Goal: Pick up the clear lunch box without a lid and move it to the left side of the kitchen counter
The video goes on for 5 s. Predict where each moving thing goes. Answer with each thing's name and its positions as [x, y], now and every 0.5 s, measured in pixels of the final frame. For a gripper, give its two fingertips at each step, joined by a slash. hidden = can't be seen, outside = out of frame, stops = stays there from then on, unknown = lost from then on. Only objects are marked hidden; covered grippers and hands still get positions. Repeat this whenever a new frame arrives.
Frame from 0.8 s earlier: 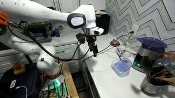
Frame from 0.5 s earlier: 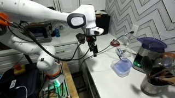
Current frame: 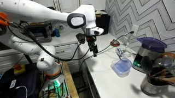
clear lidless lunch box: [124, 53] [124, 53] [124, 53] [124, 53] [124, 53] [124, 53] [124, 53] [124, 51] [119, 43] [108, 39] [98, 37]
gripper: [95, 57]/[91, 52] [98, 56]/[96, 50] [112, 52]/[112, 47] [121, 54]/[119, 50] [124, 52]/[122, 48] [126, 56]/[124, 51] [125, 58]/[124, 55] [124, 55]/[124, 55] [122, 47]/[122, 47] [116, 40]/[115, 40] [100, 40]/[100, 40]

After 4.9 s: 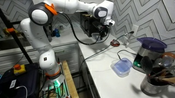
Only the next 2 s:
clear lidless lunch box: [98, 36] [93, 37] [91, 41] [90, 44] [88, 44]
gripper: [102, 40]/[101, 40] [95, 40]/[95, 40] [93, 43]/[93, 43] [90, 45]/[89, 45] [88, 46]/[88, 44]

